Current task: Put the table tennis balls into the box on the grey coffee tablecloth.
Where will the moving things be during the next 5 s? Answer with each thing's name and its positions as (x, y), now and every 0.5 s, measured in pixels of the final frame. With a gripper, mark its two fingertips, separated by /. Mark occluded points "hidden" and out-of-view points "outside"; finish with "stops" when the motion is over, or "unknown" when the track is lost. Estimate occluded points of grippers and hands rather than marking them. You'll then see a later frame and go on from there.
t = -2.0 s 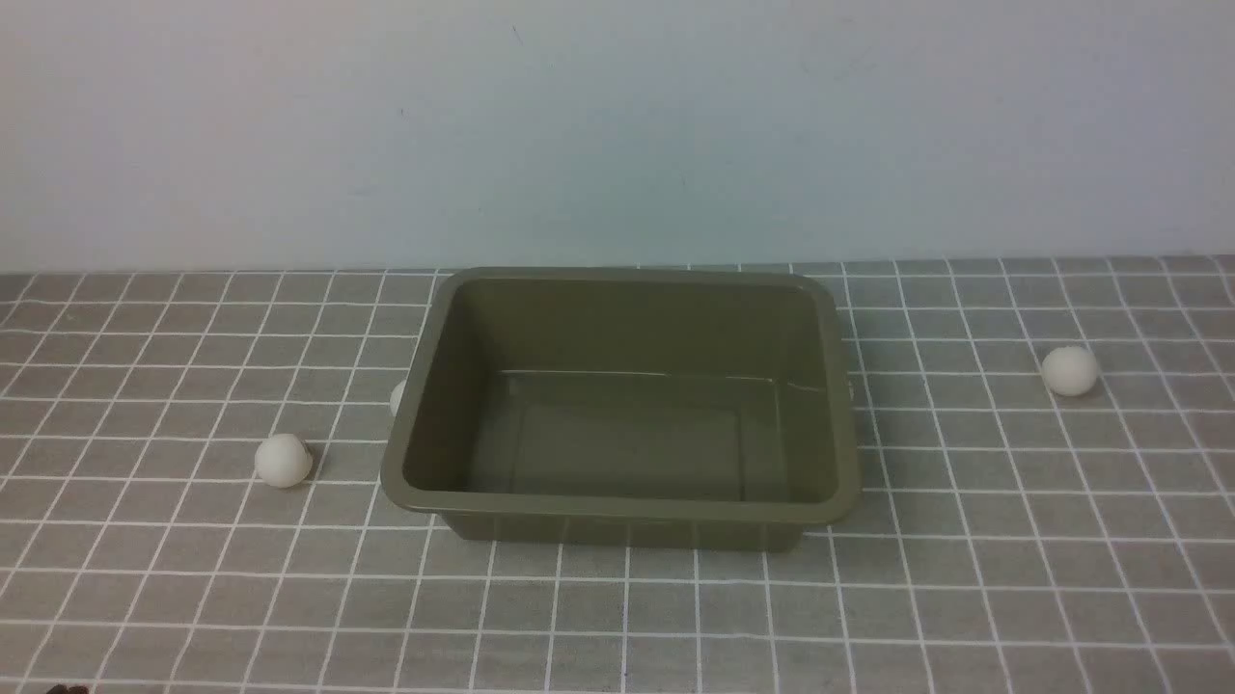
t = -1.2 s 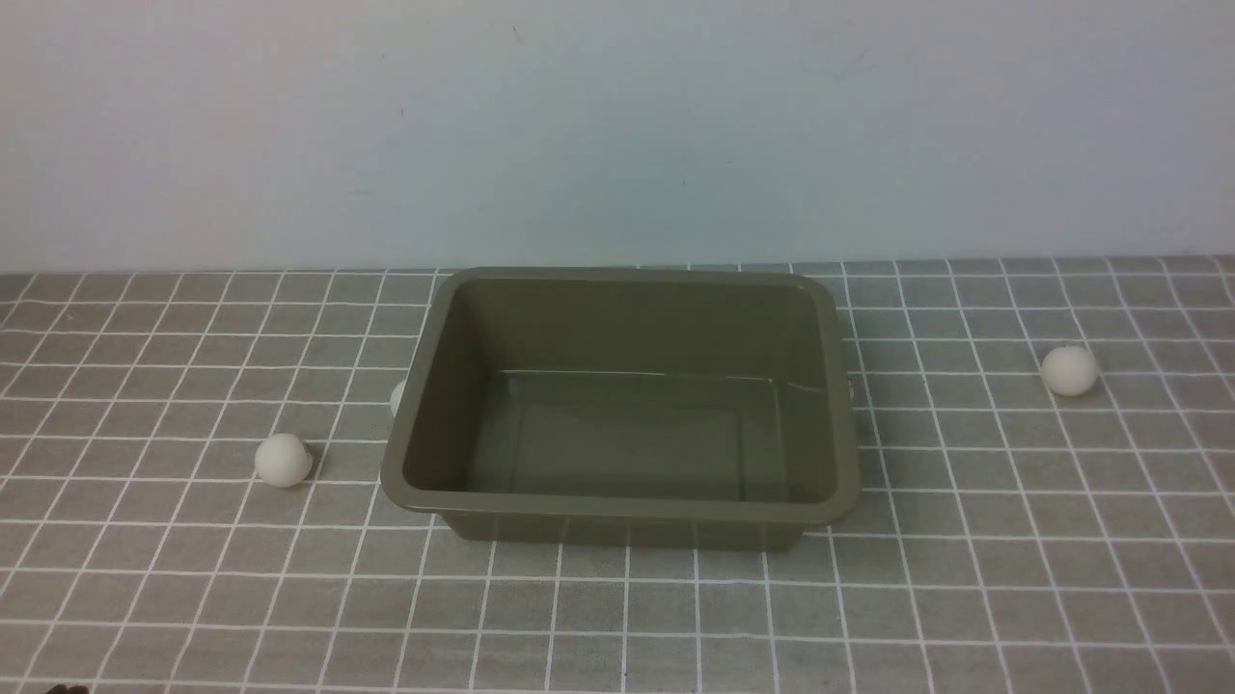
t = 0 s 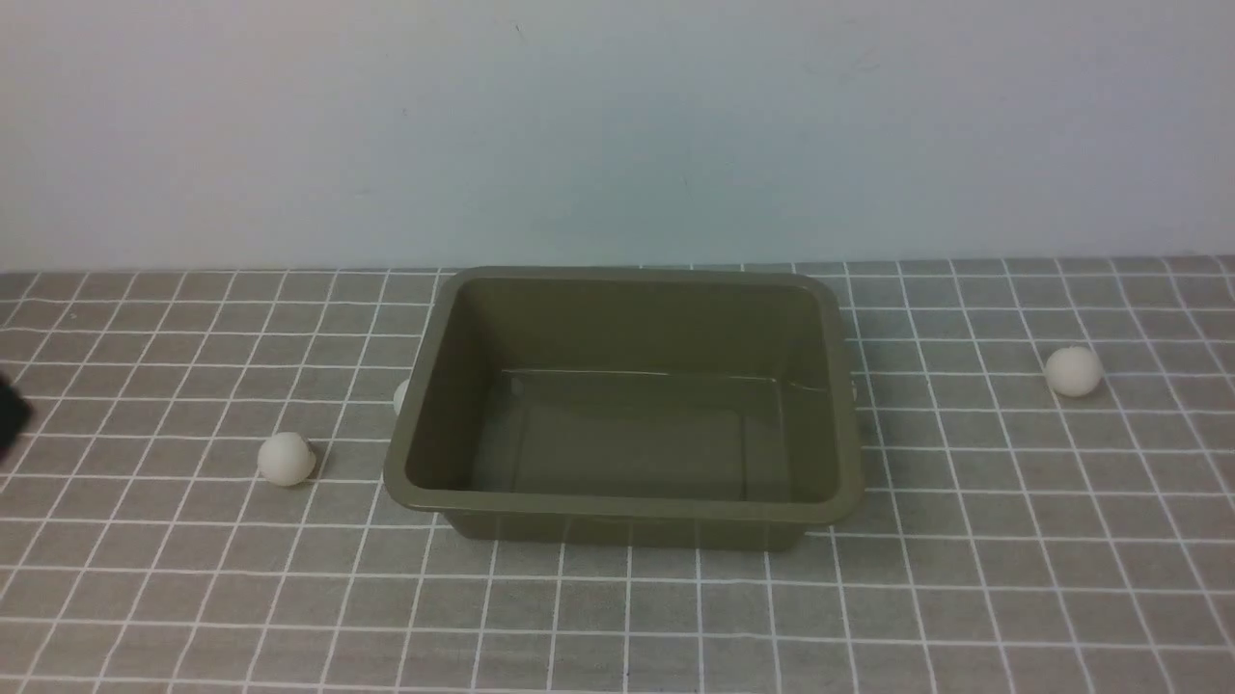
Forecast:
olive green plastic box: (621, 407) (621, 407) (621, 407) (621, 407) (621, 407) (621, 407) (621, 407) (628, 407) (648, 408) stops
white table tennis ball: (282, 459) (282, 459) (282, 459) (315, 392) (348, 326) (427, 414) (479, 491) (490, 496) (529, 505) (592, 502) (644, 498)
white table tennis ball: (415, 399) (415, 399) (415, 399) (415, 399) (415, 399) (415, 399) (415, 399) (413, 399) (406, 401) (396, 337) (558, 394)
white table tennis ball: (828, 393) (828, 393) (828, 393) (828, 393) (828, 393) (828, 393) (828, 393) (836, 394) (860, 397) (906, 407) (946, 408)
robot's left gripper: outside (218, 453)/(218, 453) (256, 430)/(287, 425) (264, 458)/(323, 454) (278, 341)/(328, 336) (464, 393)/(532, 400) (325, 319)/(328, 319) (357, 376)/(412, 367) (392, 408)/(450, 401) (366, 283)/(408, 282) (535, 380)/(592, 397)
robot's right gripper: outside outside outside outside outside outside outside outside outside outside (1145, 309)/(1163, 310)

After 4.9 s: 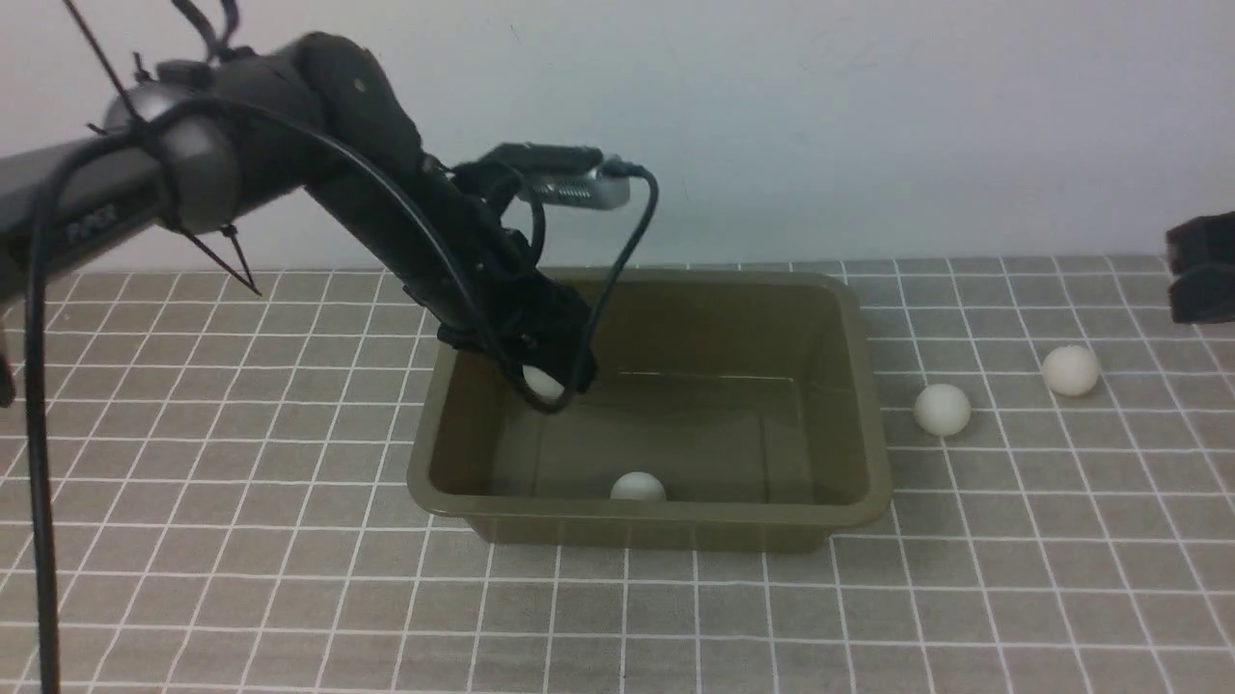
white table tennis ball: (637, 497) (673, 499) (712, 500) (733, 501) (717, 501) (699, 501) (701, 501) stops
white table tennis ball: (546, 374) (608, 476) (658, 474) (697, 463) (706, 454) (707, 451) (710, 453) (710, 453) (710, 453) (658, 462) (603, 474)
white table tennis ball: (942, 409) (965, 407) (956, 374) (827, 288) (647, 404) (556, 370) (598, 374) (653, 382) (715, 382) (757, 377) (778, 376)
white table tennis ball: (1069, 370) (1069, 370) (1069, 370) (1069, 370) (1069, 370) (1069, 370) (1034, 360) (857, 307) (777, 396) (732, 422) (696, 416)
robot's left gripper: (539, 367)/(583, 380) (445, 286)/(468, 289) (241, 202)/(241, 202) (183, 430)/(183, 430) (182, 465)/(182, 465) (198, 490)/(198, 490) (196, 522)/(196, 522) (171, 530)/(171, 530) (148, 523)/(148, 523) (142, 508)/(142, 508) (145, 388)/(145, 388)
robot's right gripper: (1186, 303)/(1194, 304) (965, 347)/(1035, 341) (947, 391)/(991, 386) (784, 279)/(830, 273) (941, 265)/(1039, 223) (1048, 329)/(1127, 331) (1040, 367)/(1088, 371) (827, 257)/(873, 259) (786, 299)/(875, 276) outside outside

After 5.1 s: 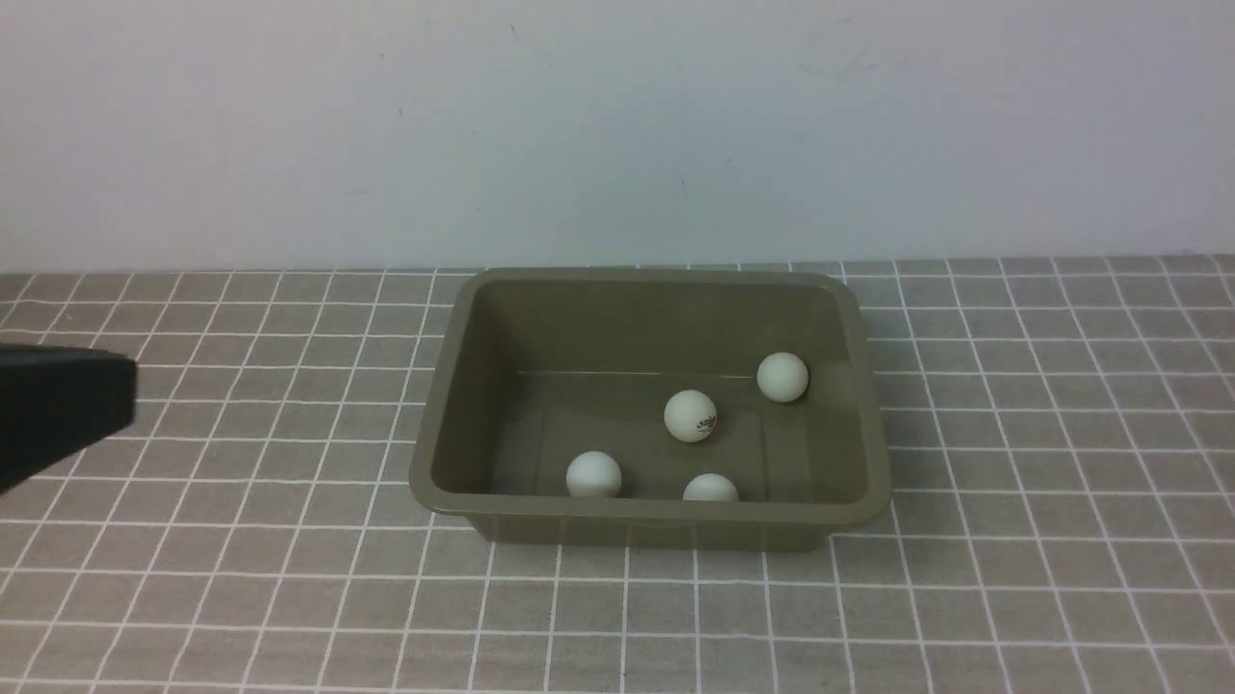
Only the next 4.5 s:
white table tennis ball: (592, 476) (582, 475) (601, 471) (633, 467) (660, 472) stops
white table tennis ball: (689, 414) (671, 414) (669, 420) (676, 429) (687, 434) (704, 440) (710, 449) stops
robot's left gripper: (107, 390)/(107, 390) outside outside (39, 692)/(39, 692) outside stops

